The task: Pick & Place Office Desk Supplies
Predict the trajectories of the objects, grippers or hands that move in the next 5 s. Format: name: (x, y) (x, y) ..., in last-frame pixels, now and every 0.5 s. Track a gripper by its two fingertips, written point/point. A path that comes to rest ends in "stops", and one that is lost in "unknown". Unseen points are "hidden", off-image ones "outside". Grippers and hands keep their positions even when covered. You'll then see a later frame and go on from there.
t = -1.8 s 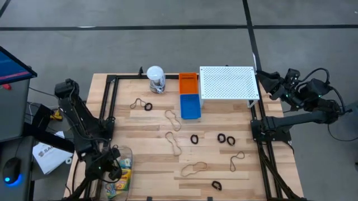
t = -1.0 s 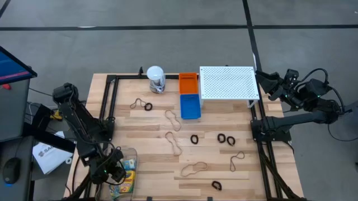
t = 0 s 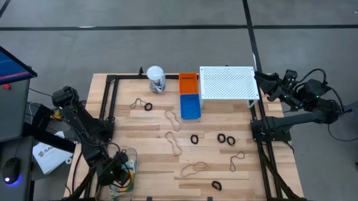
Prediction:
yellow crayon box: (124, 179) (116, 177) stops
robot's left gripper: (121, 178)/(123, 180) (117, 177)/(118, 178) (132, 155)/(132, 156) (146, 119)/(146, 121) (154, 109)/(154, 113) (147, 118)/(146, 124) (148, 123)/(148, 128) (139, 102)/(144, 103) (131, 107)/(135, 104) (126, 102)/(131, 102) (131, 102)/(135, 104)

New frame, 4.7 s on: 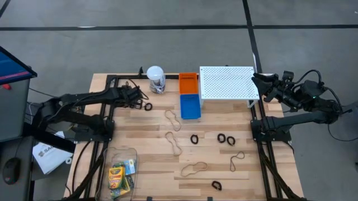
dark brown rubber band: (138, 103) hidden hidden (140, 104) (146, 108) (153, 112) (162, 116) (186, 94) (191, 79) (189, 87) (187, 89)
robot's left gripper: (126, 101)/(131, 102) (133, 102)/(137, 104) (130, 106)/(134, 107) (130, 106)/(131, 107) (131, 104)/(131, 104) (139, 106)/(139, 106) (160, 115)/(160, 115) (188, 92)/(188, 92) (193, 75)/(193, 75) (191, 80)/(191, 80) (187, 76)/(187, 76)

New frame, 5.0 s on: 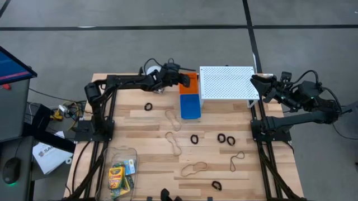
tan rubber band: (173, 120) (173, 120) (173, 120) (173, 120) (173, 120) (173, 120) (173, 120) (173, 120) (172, 120) (164, 119) (183, 88)
robot's left gripper: (187, 76)/(187, 76) (186, 74)/(189, 76) (174, 104)/(175, 107) (165, 111)/(166, 114) (167, 112)/(169, 114) (169, 111)/(169, 111) (162, 112)/(163, 113) (162, 110)/(167, 114) (165, 110)/(165, 110) (164, 115)/(164, 115) (186, 81)/(186, 81)

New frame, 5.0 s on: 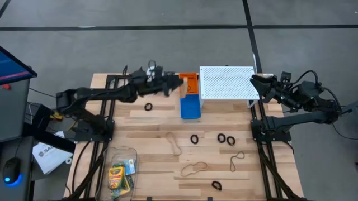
tan rubber band: (183, 88) (189, 74) (189, 85) (189, 86) (188, 83) stops
tan rubber band: (173, 143) (173, 143) (173, 143) (173, 143) (173, 143) (173, 143) (173, 143) (173, 143) (174, 136) (181, 104) (187, 80)
robot's left gripper: (186, 81)/(186, 81) (190, 56)/(190, 56) (189, 70)/(189, 70) (188, 74)/(189, 74) (188, 71)/(193, 73) (186, 97)/(188, 102) (169, 129)/(167, 135) (168, 130)/(168, 136) (177, 132)/(177, 132) (185, 85)/(185, 85) (190, 67)/(190, 67)
robot's right gripper: (250, 79)/(252, 76) (250, 79)/(252, 76) (250, 80)/(251, 76) (250, 80)/(251, 76) (250, 80)/(251, 76) (249, 80)/(251, 77) (244, 83)/(247, 80) (241, 85)/(244, 82) (242, 84)/(244, 81) (246, 83)/(248, 80) (247, 82)/(249, 79)

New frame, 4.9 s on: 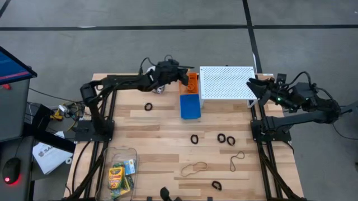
robot's left gripper: (188, 70)/(188, 70) (192, 73)/(192, 73) (190, 74)/(192, 75) (187, 70)/(190, 72) (185, 69)/(189, 72) (185, 110)/(185, 115) (185, 143)/(183, 150) (188, 160)/(189, 166) (190, 159)/(192, 164) (189, 163)/(190, 168) (193, 164)/(193, 164)
robot's right gripper: (247, 82)/(249, 79) (247, 82)/(249, 78) (242, 94)/(243, 89) (239, 105)/(241, 101) (236, 107)/(238, 104) (236, 112)/(237, 109) (236, 113)/(238, 110) (238, 119)/(238, 115) (241, 119)/(240, 115) stops

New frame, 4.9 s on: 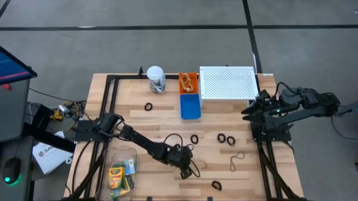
tan rubber band: (194, 169) (196, 138) (191, 102) (189, 86) stops
robot's left gripper: (190, 163)/(190, 164) (199, 134)/(199, 134) (191, 96)/(191, 96) (187, 77)/(187, 77) (187, 77)/(187, 77) (188, 75)/(188, 76) (188, 72)/(191, 75) (193, 105)/(193, 111) (196, 136)/(196, 142) (191, 126)/(195, 131) (190, 124)/(194, 128)
robot's right gripper: (242, 118)/(241, 113) (241, 115)/(240, 110) (240, 109)/(240, 104) (240, 103)/(240, 99) (240, 105)/(240, 100) (235, 105)/(237, 101) (233, 105)/(236, 100) (231, 105)/(234, 102) (233, 117)/(235, 113) (247, 155)/(247, 147) (245, 168)/(246, 159)

